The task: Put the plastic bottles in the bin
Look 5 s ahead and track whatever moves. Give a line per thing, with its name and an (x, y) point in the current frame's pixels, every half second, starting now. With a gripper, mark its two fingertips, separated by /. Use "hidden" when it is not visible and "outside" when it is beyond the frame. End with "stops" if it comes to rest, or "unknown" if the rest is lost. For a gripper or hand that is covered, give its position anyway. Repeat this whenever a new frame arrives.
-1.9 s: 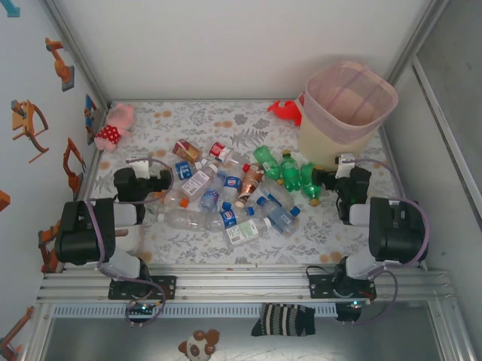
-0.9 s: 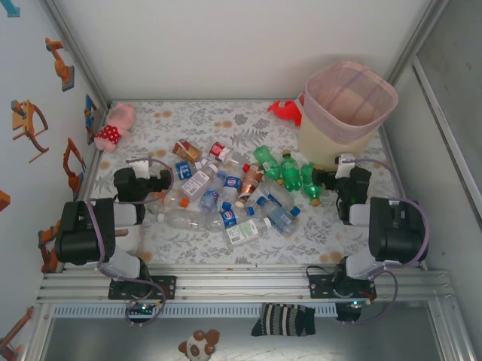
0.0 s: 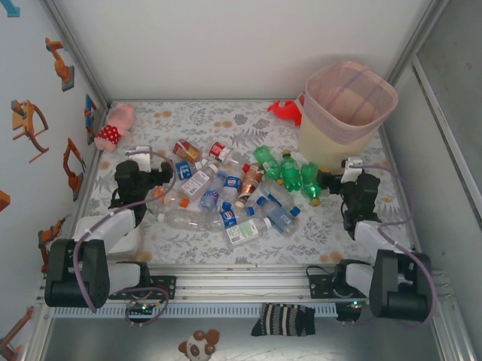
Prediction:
green bottle with yellow cap: (310, 183) (310, 183) (311, 183) (311, 182) (311, 181) (315, 164) (323, 127) (331, 90) (354, 76) (347, 83) hidden
robot's left gripper: (141, 158)/(167, 161) (139, 157)/(164, 152) (145, 157)/(169, 155) (129, 159)/(155, 156) stops
robot's right gripper: (322, 167)/(346, 166) (322, 176)/(340, 180) (309, 194)/(321, 198) (306, 199)/(316, 204) (306, 199)/(313, 202) (307, 197)/(314, 200) (309, 171)/(316, 173) (322, 116)/(329, 119) (337, 98)/(342, 104) (328, 98)/(332, 105) (319, 105)/(320, 112)

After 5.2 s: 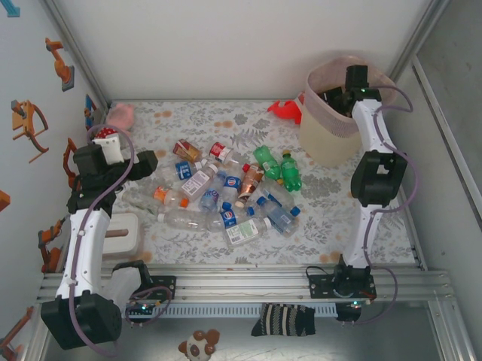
cream bin with pink liner: (346, 111) (346, 111) (346, 111) (344, 120) (348, 128) stops
clear bottle with white-green label: (139, 201) (139, 201) (139, 201) (139, 201) (139, 201) (139, 201) (139, 201) (139, 201) (138, 198) (137, 187) (147, 172)
robot's left gripper: (127, 159)/(152, 156) (127, 160)/(152, 156) (127, 160)/(152, 156) (127, 160)/(152, 156) (128, 165)/(152, 159) (122, 180)/(140, 166) (121, 200)/(132, 185) (118, 203)/(126, 189) (121, 198)/(126, 189) (112, 183)/(116, 174) (133, 139)/(139, 134)
robot's right gripper: (317, 101)/(320, 114) (320, 90)/(324, 108) (335, 86)/(344, 105) (358, 99)/(370, 115) (364, 97)/(378, 111) (367, 98)/(380, 113) (363, 113)/(375, 127) (362, 115)/(373, 129) (362, 116)/(373, 129) (362, 114)/(373, 127) (320, 110)/(330, 112)

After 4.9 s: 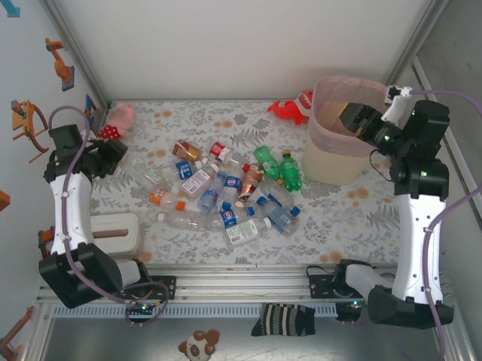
clear bottle with white-green label: (141, 173) (174, 168) (207, 164) (222, 162) (225, 160) (239, 145) (321, 89) (351, 110) hidden hidden hidden
robot's left gripper: (119, 158)/(125, 150) (168, 118)/(171, 120) (208, 129)/(207, 142) (220, 134)/(217, 148) (221, 132)/(219, 147) (204, 117)/(210, 149) (198, 122)/(211, 144) (193, 129)/(209, 146) (192, 135)/(208, 149) (186, 143)/(204, 151) (163, 162)/(180, 156)
robot's right gripper: (341, 108)/(351, 114) (282, 122)/(290, 116) (247, 159)/(247, 141) (236, 178)/(232, 158) (233, 171)/(232, 160) (247, 152)/(250, 142) (315, 95)/(324, 93) (350, 107)/(359, 110) (332, 132)/(340, 134) (322, 141)/(332, 145) (320, 138)/(336, 144)

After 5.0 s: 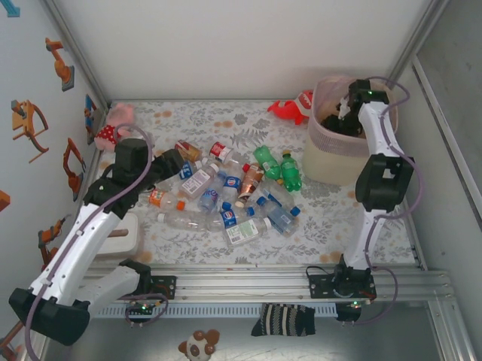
bottle with orange label and cap: (161, 199) (161, 199) (161, 199) (161, 200) (160, 199) (155, 191) (161, 171) (171, 147) (197, 140) (218, 140) (227, 145)
robot's left gripper: (162, 163)/(178, 157) (146, 186)/(161, 173) (140, 200)/(151, 185) (141, 204)/(150, 188) (148, 205)/(156, 189) (146, 201)/(153, 187) (135, 172)/(144, 158) (149, 133)/(158, 128) (194, 121)/(200, 131) (219, 121)/(221, 139) (232, 130)/(231, 151)
robot's right gripper: (320, 137)/(336, 143) (328, 124)/(345, 130) (337, 117)/(356, 124) (340, 120)/(360, 126) (340, 125)/(360, 131) (342, 126)/(362, 132) (336, 117)/(353, 122) (290, 115)/(303, 110) (253, 134)/(259, 118) (230, 154)/(234, 132) (219, 171)/(221, 148)

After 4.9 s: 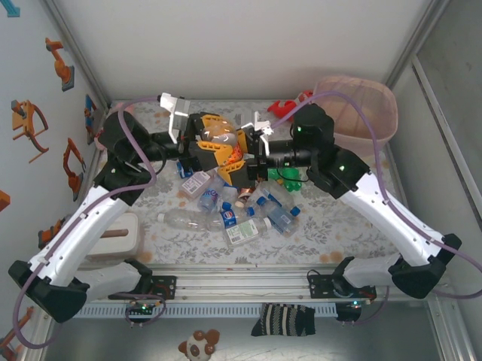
bottle with orange label and cap: (227, 144) (230, 146) (275, 124) (321, 101) (352, 92) (364, 105) hidden hidden hidden hidden hidden
robot's left gripper: (232, 130)/(231, 150) (235, 133)/(234, 154) (219, 129)/(224, 157) (200, 144)/(214, 163) (190, 150)/(206, 167) (190, 155)/(206, 170) (189, 157)/(206, 171) (186, 157)/(204, 168) (180, 162)/(201, 167) (164, 180)/(183, 170) (152, 207)/(166, 191)
robot's right gripper: (219, 171)/(221, 148) (221, 171)/(223, 153) (229, 158)/(236, 142) (300, 93)/(316, 92) (347, 99)/(363, 103) (348, 122)/(363, 124) (342, 141)/(356, 144) (338, 143)/(357, 146) (342, 131)/(362, 135) (347, 119)/(368, 124) (351, 117)/(372, 123)

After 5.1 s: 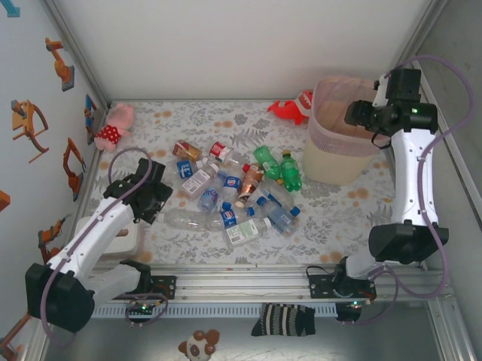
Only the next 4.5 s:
clear unlabeled bottle: (184, 219) (184, 219) (185, 219) (184, 215) (183, 211) (189, 200) (199, 184) (209, 170) (213, 164) (211, 164)
robot's left gripper: (152, 211)/(163, 194) (155, 220)/(163, 203) (159, 221)/(165, 206) (161, 218)/(166, 206) (160, 212)/(163, 205) (147, 185)/(151, 179) (163, 150)/(168, 147) (195, 137)/(199, 140) (200, 131)/(203, 137) (201, 131)/(204, 137)
robot's right gripper: (351, 116)/(372, 122) (349, 119)/(371, 125) (349, 119)/(371, 126) (350, 119)/(372, 125) (352, 118)/(374, 124) (350, 114)/(372, 119) (302, 118)/(319, 115) (254, 145)/(264, 131) (226, 175)/(231, 155) (213, 184)/(218, 164)

